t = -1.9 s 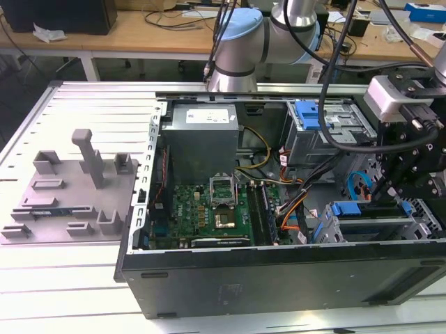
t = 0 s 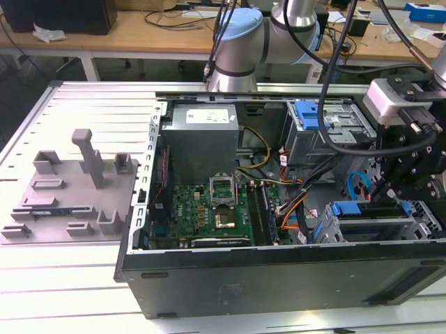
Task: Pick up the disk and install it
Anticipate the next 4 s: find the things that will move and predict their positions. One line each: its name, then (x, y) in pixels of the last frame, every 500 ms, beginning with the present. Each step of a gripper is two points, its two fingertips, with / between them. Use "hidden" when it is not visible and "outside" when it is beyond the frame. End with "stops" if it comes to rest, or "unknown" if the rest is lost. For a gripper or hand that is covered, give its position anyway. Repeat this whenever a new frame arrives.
gripper: (379, 197)/(381, 201) (378, 198)/(380, 201) (378, 198)/(380, 202) (378, 199)/(380, 202) (377, 199)/(379, 203) (376, 201)/(378, 204) (375, 198)/(379, 205) (383, 188)/(387, 196) (386, 182)/(391, 190)

